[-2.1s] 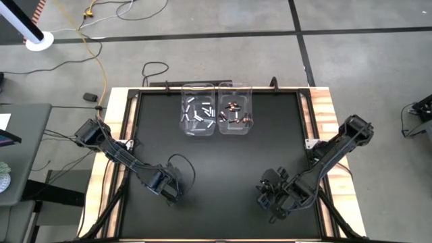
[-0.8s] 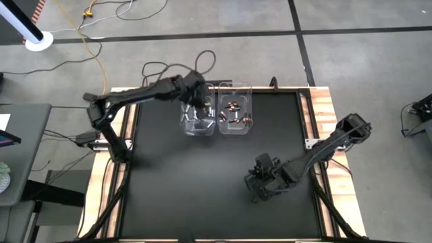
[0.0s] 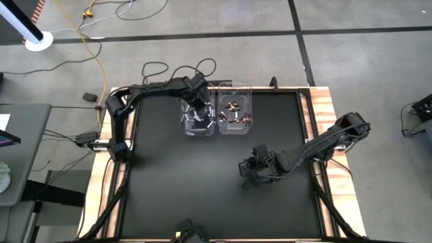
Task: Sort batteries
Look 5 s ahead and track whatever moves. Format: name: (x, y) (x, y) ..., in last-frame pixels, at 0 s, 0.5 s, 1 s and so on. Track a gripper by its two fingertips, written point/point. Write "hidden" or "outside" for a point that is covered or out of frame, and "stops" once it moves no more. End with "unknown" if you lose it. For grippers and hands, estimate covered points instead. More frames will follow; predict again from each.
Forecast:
silver battery: hidden (197, 119) (195, 121) (194, 124) (192, 126) hidden (189, 130) stops
robot's left gripper: (205, 108)/(206, 109) (204, 107)/(206, 110) (204, 107)/(206, 110) (204, 103)/(207, 106) (198, 110)/(201, 113) (205, 146)/(207, 150) (196, 155)/(197, 159) (181, 151)/(181, 156) (170, 142)/(170, 147) (169, 146)/(169, 152) (169, 146)/(169, 152)
robot's right gripper: (243, 161)/(249, 159) (243, 161)/(249, 159) (243, 162)/(249, 160) (246, 170)/(251, 165) (250, 173)/(254, 167) (249, 170)/(253, 164) (253, 166)/(258, 160) (252, 156)/(256, 150) (245, 152)/(249, 147) (245, 153)/(249, 148) (247, 158)/(251, 152)

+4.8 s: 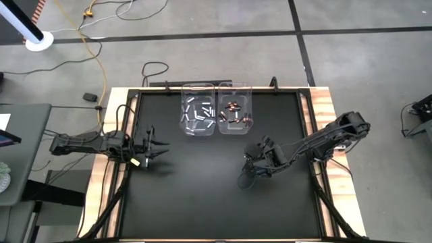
robot's right gripper: (246, 155)/(250, 149) (236, 158)/(239, 151) (244, 144)/(244, 138) (256, 143)/(256, 137) (261, 148)/(261, 143) (269, 147)/(268, 142) (269, 152)/(268, 146) stops

